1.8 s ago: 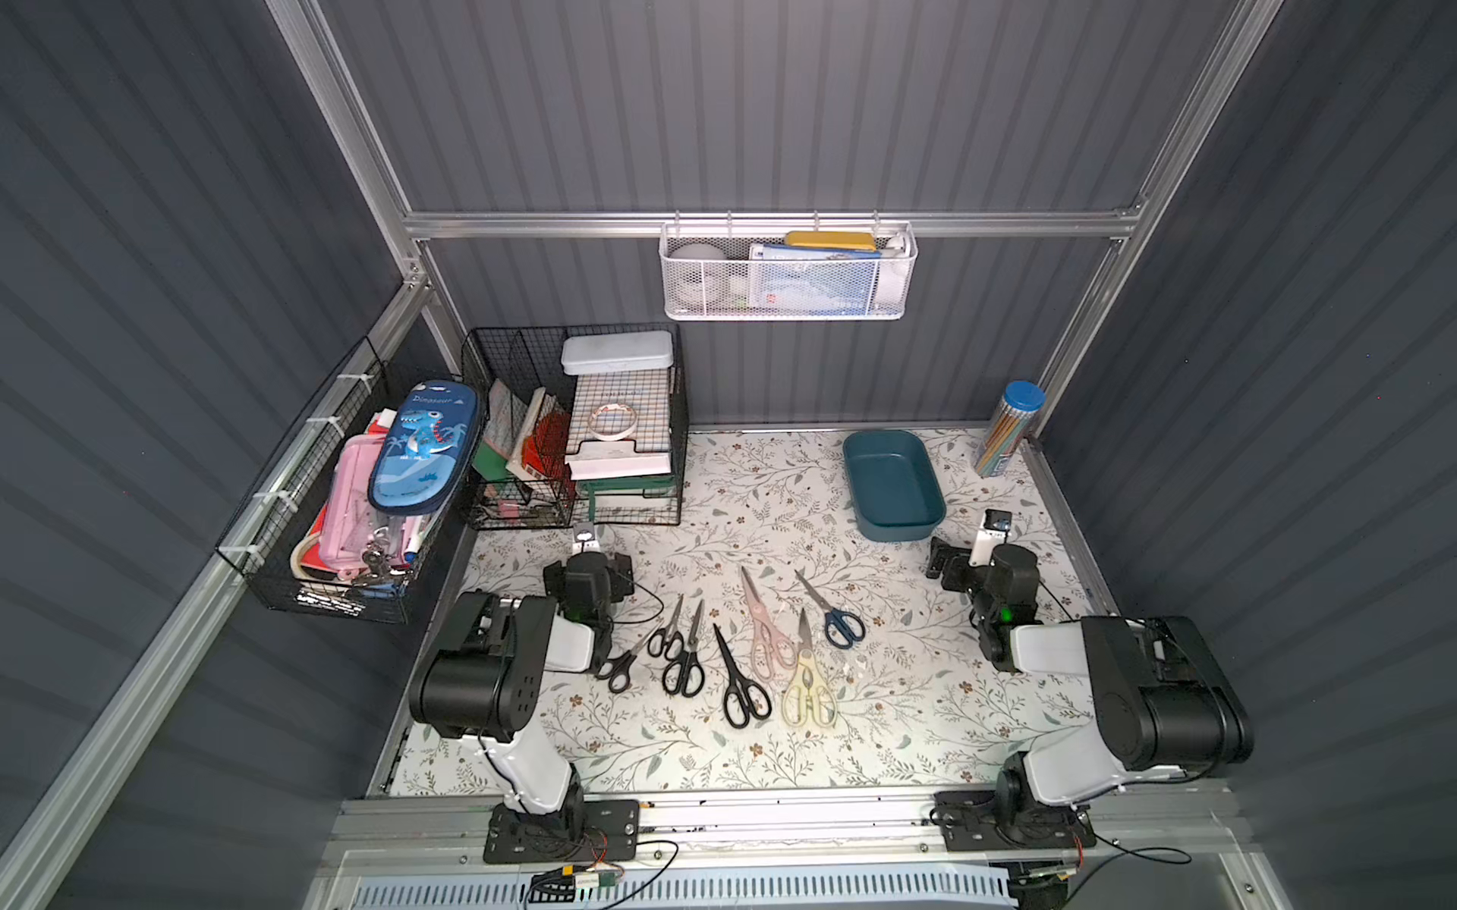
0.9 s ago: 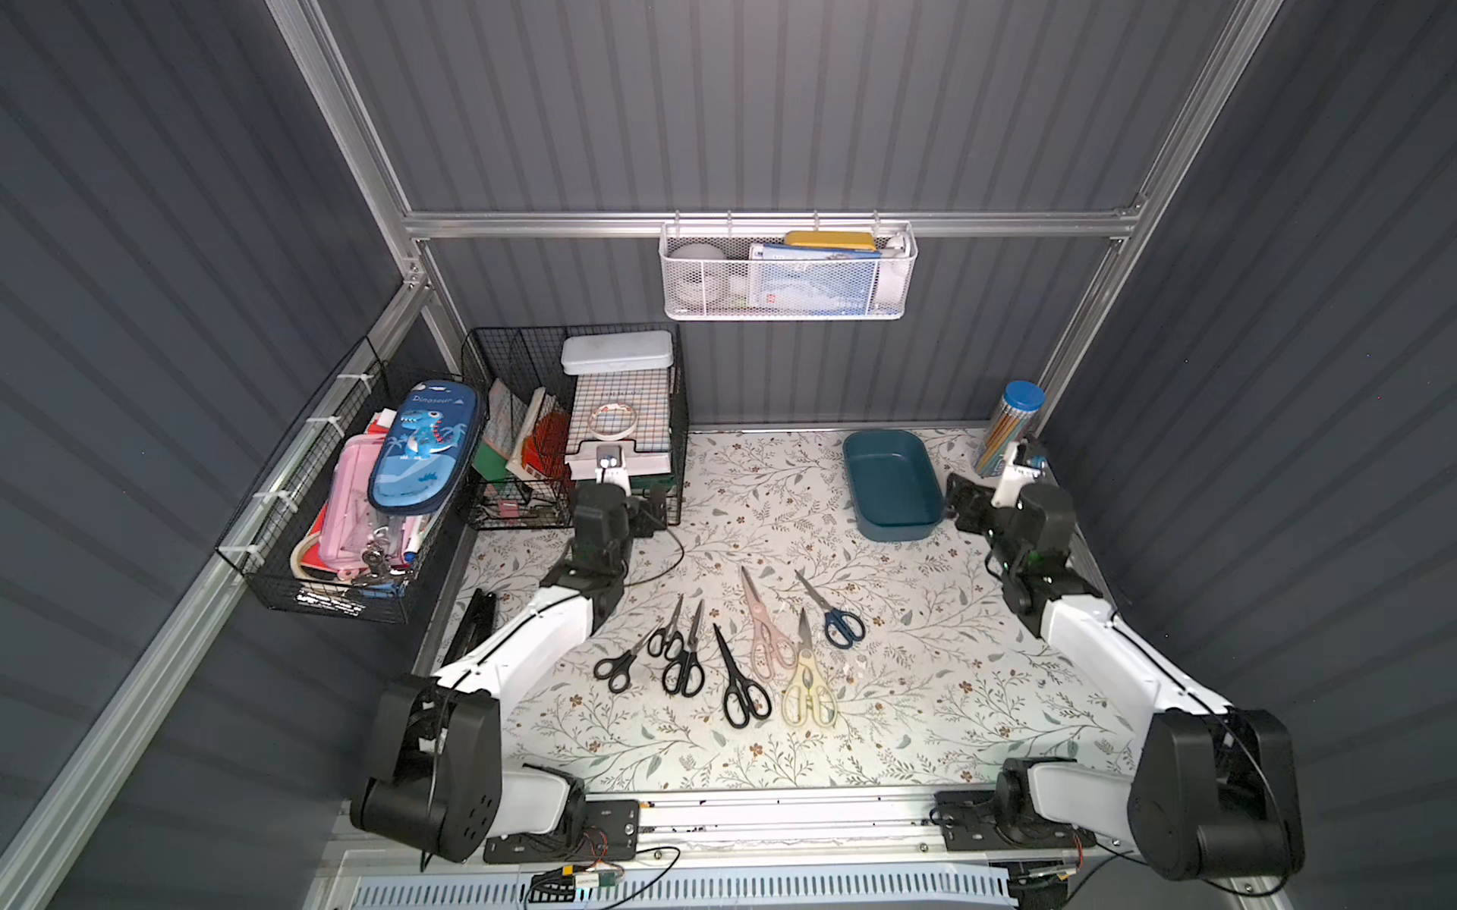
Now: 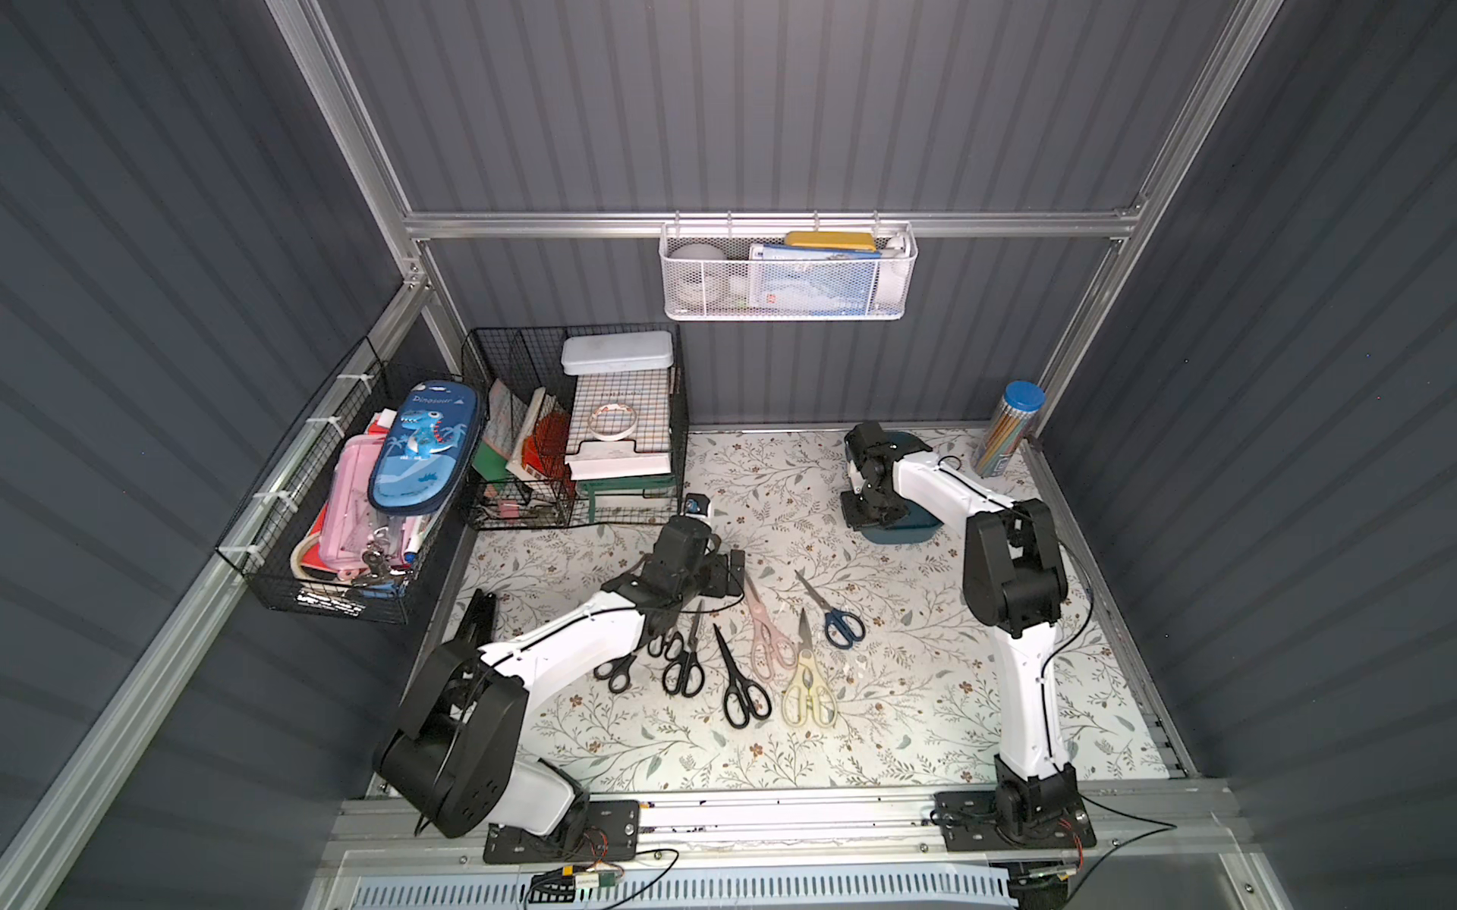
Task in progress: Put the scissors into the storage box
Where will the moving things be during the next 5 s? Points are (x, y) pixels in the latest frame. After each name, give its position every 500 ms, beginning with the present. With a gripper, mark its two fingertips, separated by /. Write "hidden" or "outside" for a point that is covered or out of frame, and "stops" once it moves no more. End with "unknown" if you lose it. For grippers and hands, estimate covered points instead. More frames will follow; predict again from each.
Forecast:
teal storage box: (892, 485) (911, 519) (927, 585) (908, 586) stops
robot's left gripper: (690, 552)/(743, 559) (670, 569)/(725, 576) (658, 620)/(711, 635) (672, 626)/(722, 646) (671, 624)/(720, 644) (671, 624)/(720, 644) (678, 621)/(726, 645) (690, 625)/(735, 658) stops
robot's right gripper: (852, 525)/(866, 523) (866, 553)/(870, 552) (884, 632)/(888, 630) (865, 639)/(870, 637) (856, 642)/(861, 640) (855, 651)/(874, 643) (845, 601)/(874, 592) (820, 629)/(842, 620) (820, 632)/(839, 625) stops

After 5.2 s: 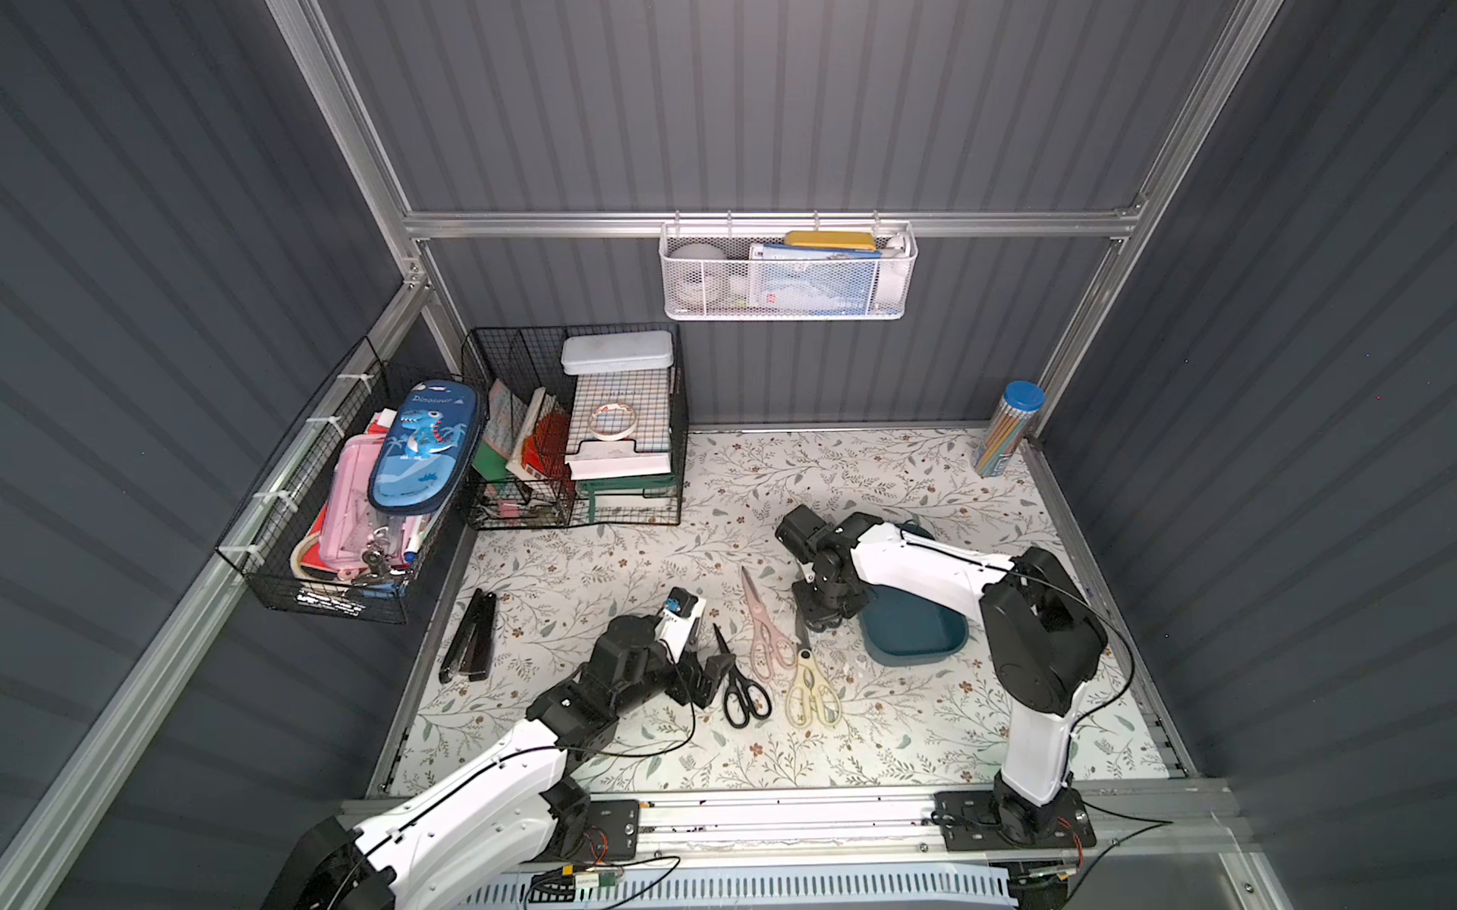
blue-handled scissors: (820, 596) (857, 578) (892, 597) (863, 613) stops
cream-handled scissors: (811, 678) (811, 678) (811, 678) (811, 678) (811, 678) (811, 678) (811, 678) (811, 678) (804, 673) (801, 650) (799, 616)
robot's right gripper: (816, 617)/(826, 613) (862, 573)/(874, 571) (883, 617)/(894, 615) (853, 637)/(864, 634) (844, 622)/(867, 618) (800, 627)/(828, 617) (795, 703)/(821, 694) (799, 714)/(825, 706) (796, 700)/(815, 694) (788, 665)/(806, 659) (780, 637)/(799, 631)

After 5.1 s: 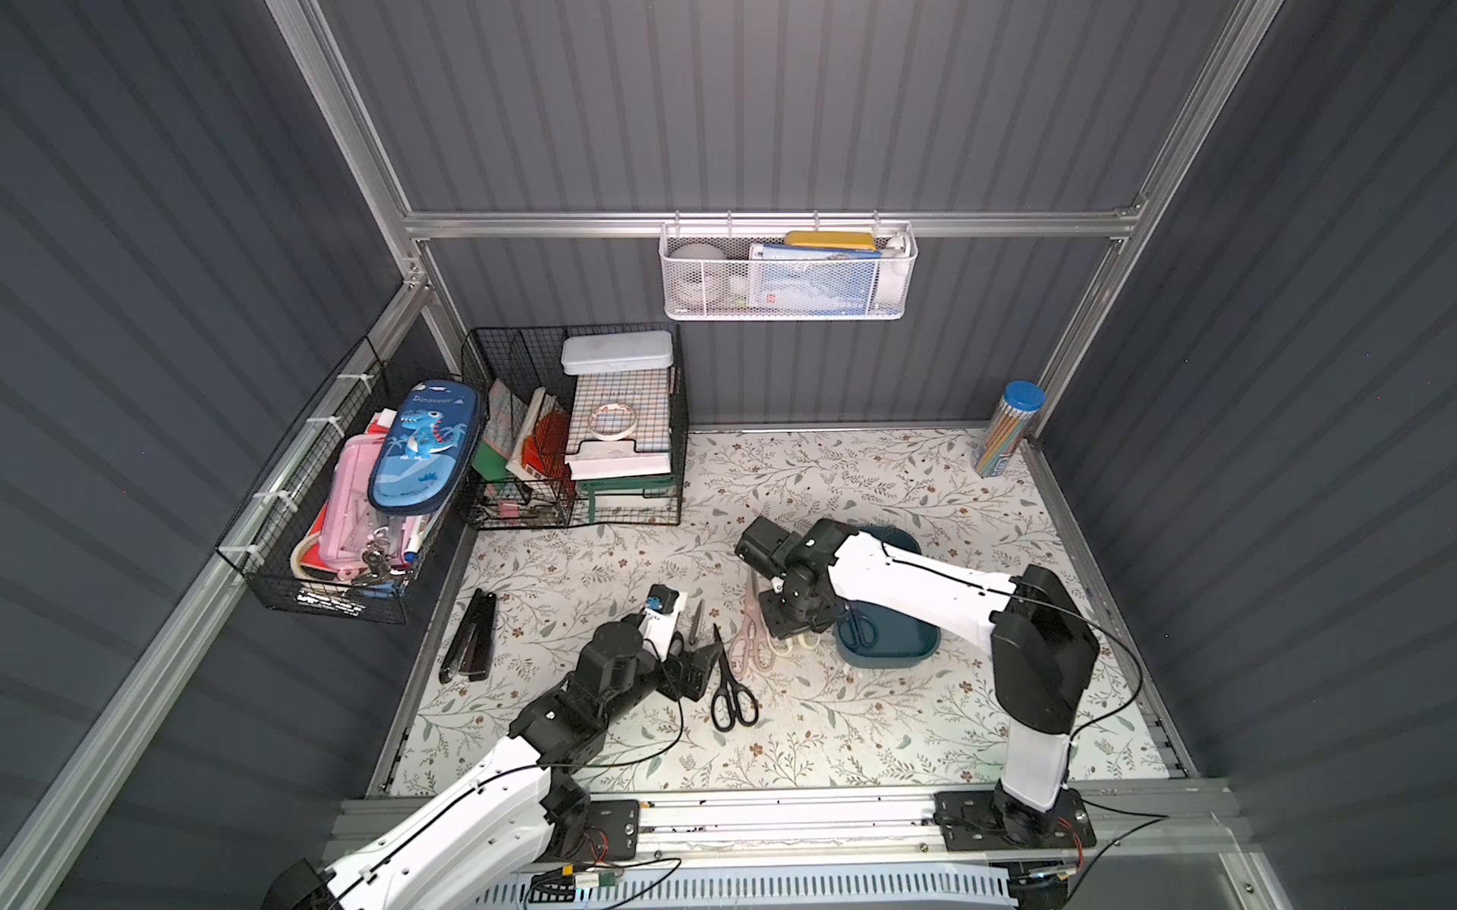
cream-handled scissors: (799, 607) (863, 581) (890, 603) (887, 606) (889, 611) stops
robot's left gripper: (670, 620)/(720, 647) (669, 621)/(720, 647) (669, 621)/(719, 647) (669, 621)/(719, 647) (669, 621)/(719, 647) (669, 621)/(719, 647) (648, 614)/(703, 631) (664, 601)/(708, 600) (714, 629)/(760, 635) (739, 645)/(776, 651) (739, 654)/(771, 659)
robot's right gripper: (780, 629)/(799, 623) (870, 595)/(890, 593) (879, 614)/(898, 613) (875, 617)/(894, 616) (882, 618)/(902, 617) (880, 631)/(899, 630) (877, 597)/(905, 596) (893, 624)/(925, 621) (894, 645)/(922, 638) stops

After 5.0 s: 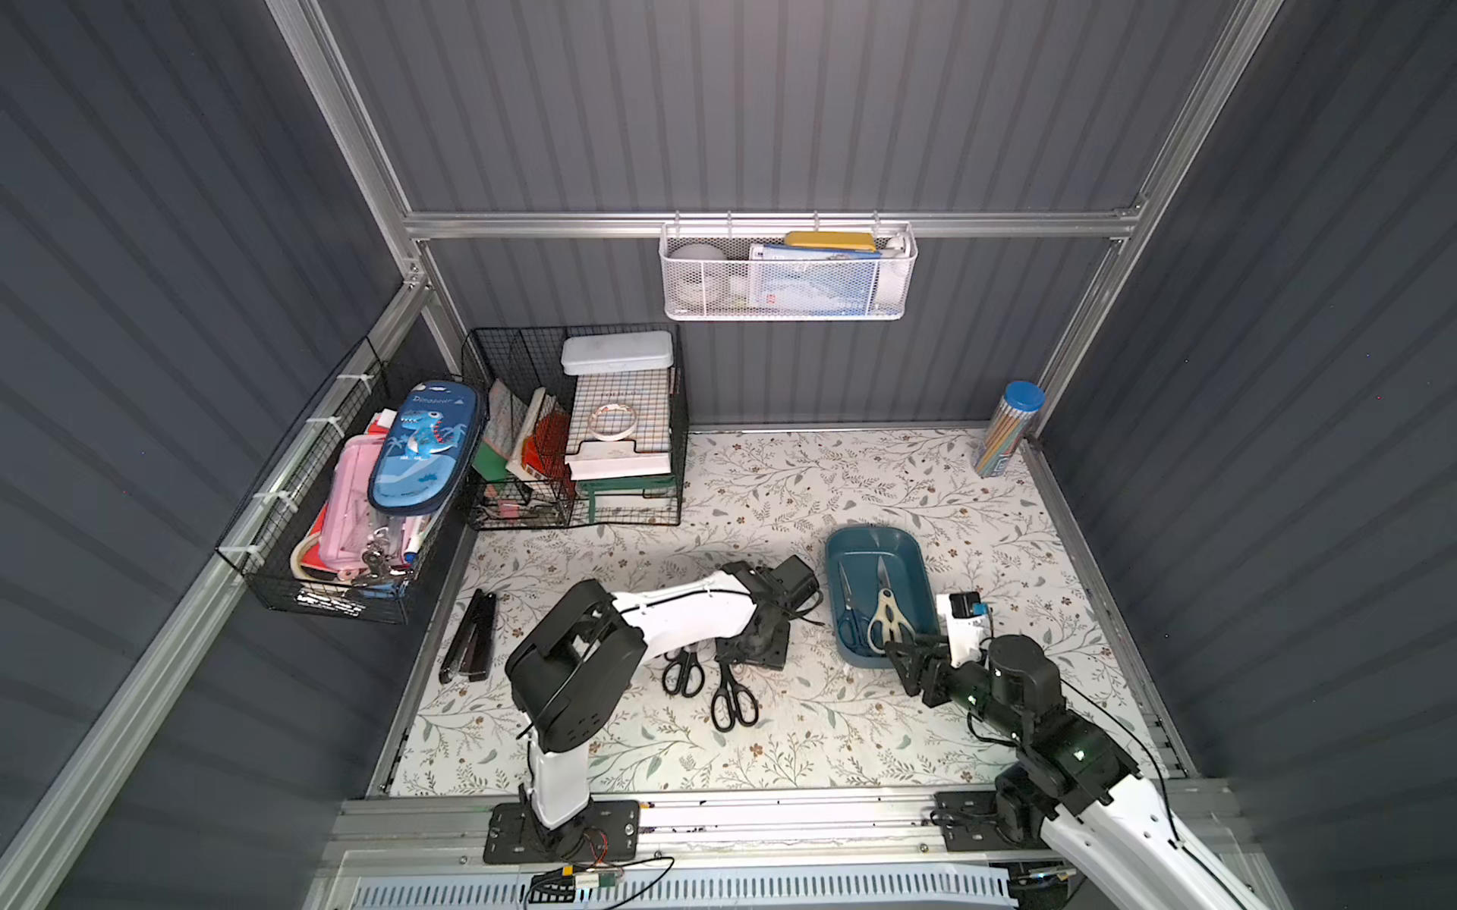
pink scissors: (754, 626) (754, 626) (754, 626) hidden hidden hidden hidden (815, 520) (869, 581) (874, 594) (871, 596)
robot's left gripper: (739, 654)/(771, 659) (746, 655)/(768, 659) (746, 650)/(759, 653) (768, 610)/(771, 611) (762, 638)/(778, 641) (759, 657)/(774, 661) (764, 643)/(767, 644) (830, 554)/(833, 555) (879, 606)/(881, 606) (887, 619)/(893, 620) (870, 589)/(892, 592)
robot's right gripper: (886, 646)/(915, 639) (883, 648)/(913, 641) (882, 648)/(913, 641) (888, 643)/(920, 634) (894, 640)/(927, 633) (891, 642)/(925, 635) (892, 643)/(926, 636) (916, 638)/(952, 633) stops

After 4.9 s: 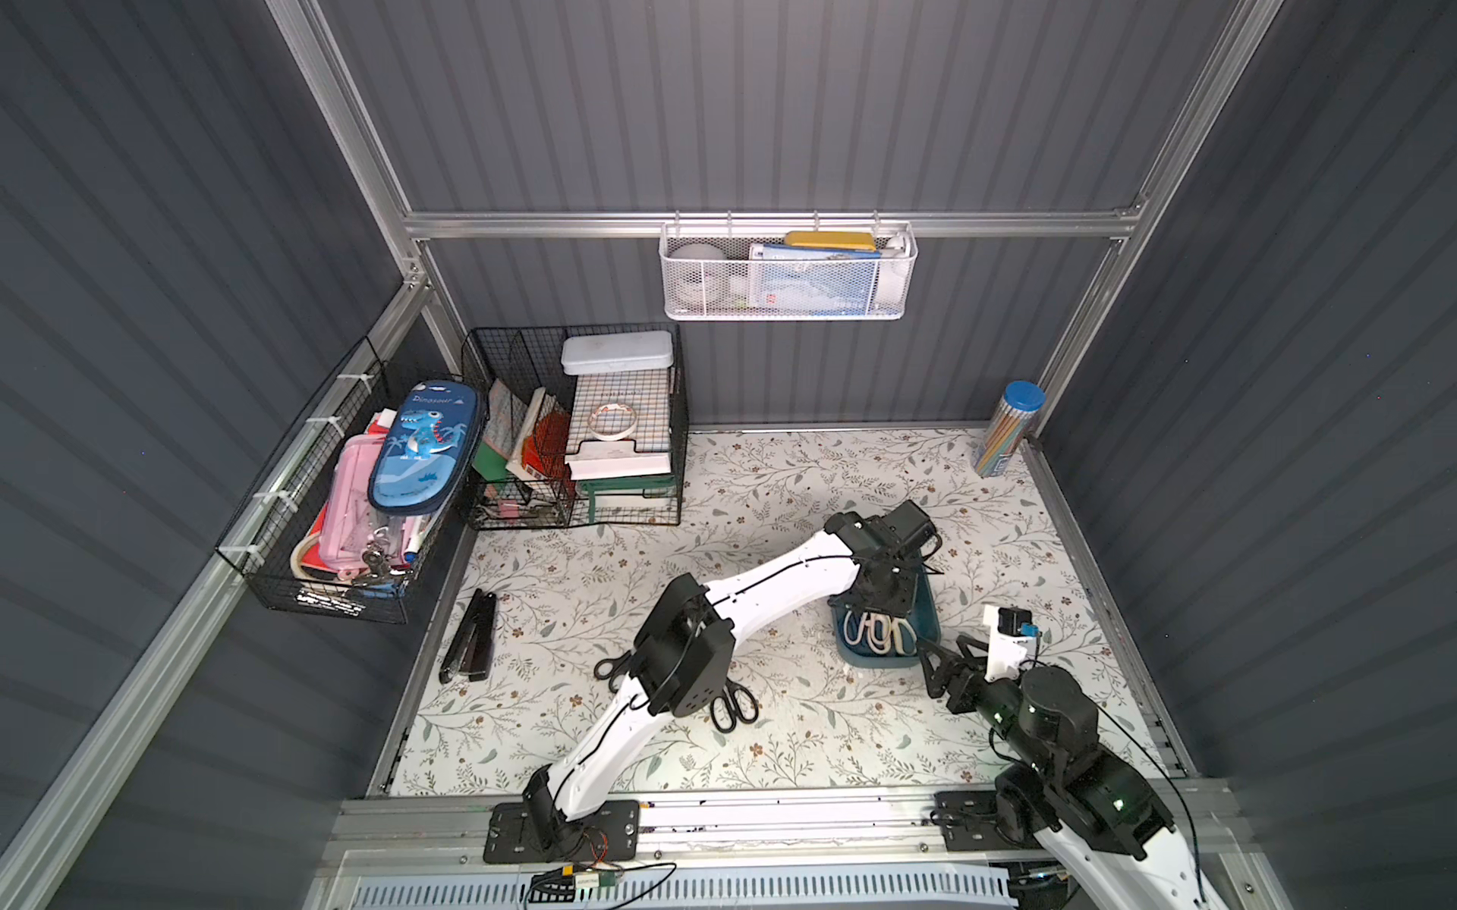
robot's left gripper: (882, 607)/(903, 610) (745, 563)/(768, 562) (666, 656)/(695, 651) (664, 678)/(694, 673) (660, 684)/(691, 677) (657, 685)/(687, 678) (665, 683)/(691, 677) (694, 701)/(718, 696) (718, 704)/(742, 700) (726, 704)/(739, 703) (728, 688)/(740, 689)
robot's right gripper: (918, 641)/(957, 639) (892, 650)/(931, 641) (896, 543)/(936, 551) (864, 575)/(906, 579) (843, 582)/(880, 581) (858, 593)/(877, 591) (859, 588)/(882, 585) (878, 658)/(900, 650) (872, 673)/(896, 664) stops

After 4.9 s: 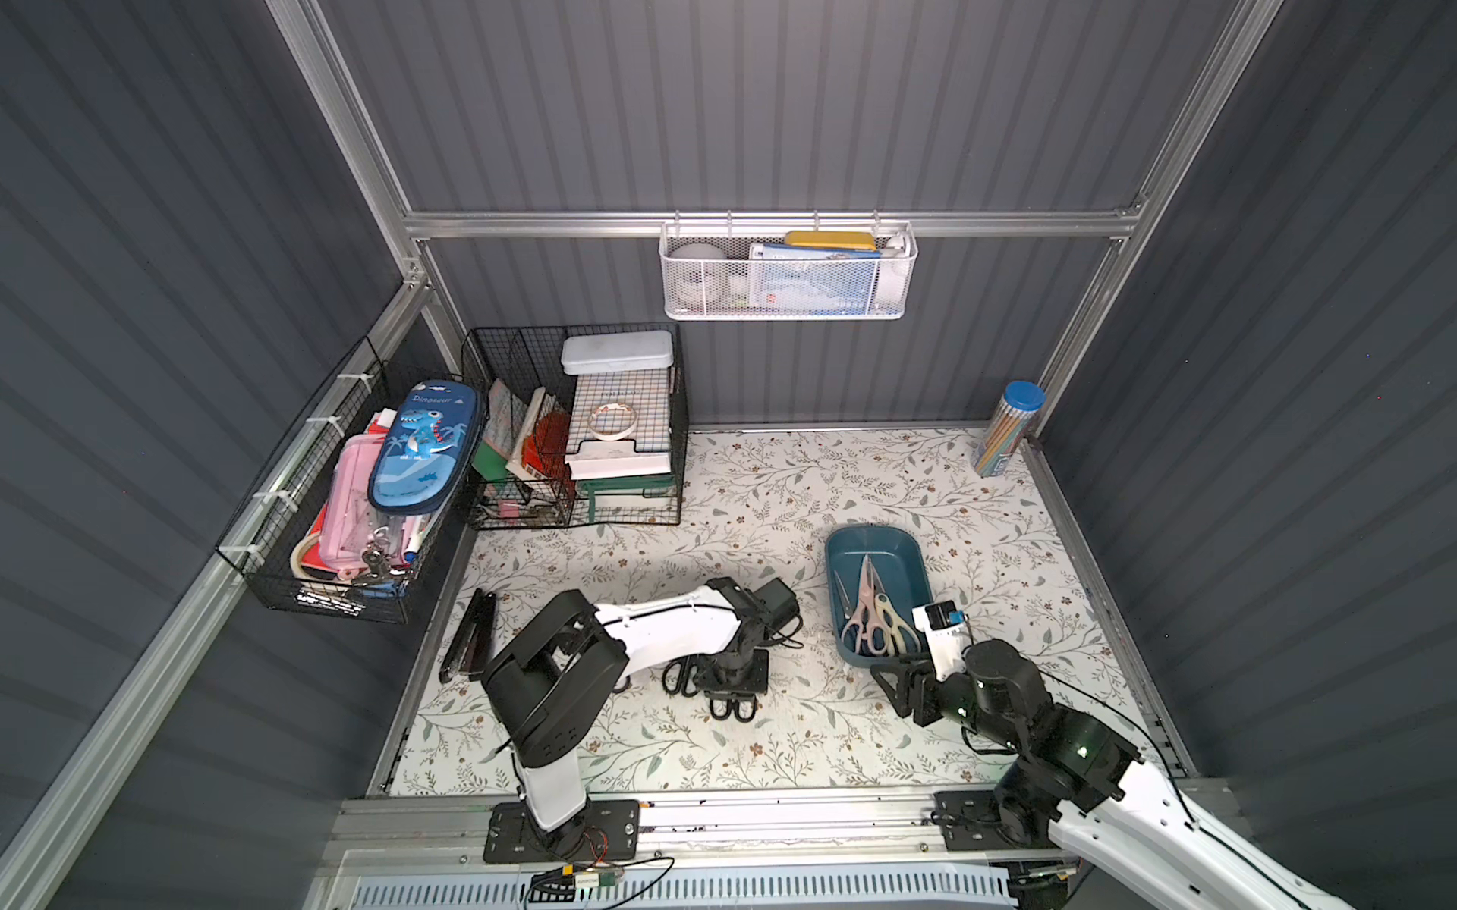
large all-black scissors: (731, 680) (770, 622) (810, 587) (849, 601) (876, 612) (893, 618) stops
black-handled scissors with steel blades: (685, 657) (685, 657) (685, 657) hidden hidden (685, 657) (685, 657) (685, 657) (686, 657) (688, 653) (708, 625)
robot's left gripper: (727, 697)/(739, 698) (746, 642)/(758, 644) (824, 603)/(835, 605) (864, 622)/(876, 624) (873, 627)/(890, 629) (834, 587)/(869, 592) (651, 629)/(683, 625) (655, 669)/(682, 666) (670, 671)/(695, 671) (680, 671)/(693, 671) (699, 643)/(709, 643)
robot's right gripper: (872, 670)/(899, 660) (872, 667)/(902, 658) (889, 662)/(931, 649) (889, 663)/(934, 651) (889, 664)/(934, 651) (886, 666)/(931, 652) (840, 701)/(881, 668) (828, 700)/(869, 659) (829, 695)/(872, 656) (829, 694)/(873, 654) (838, 685)/(884, 647)

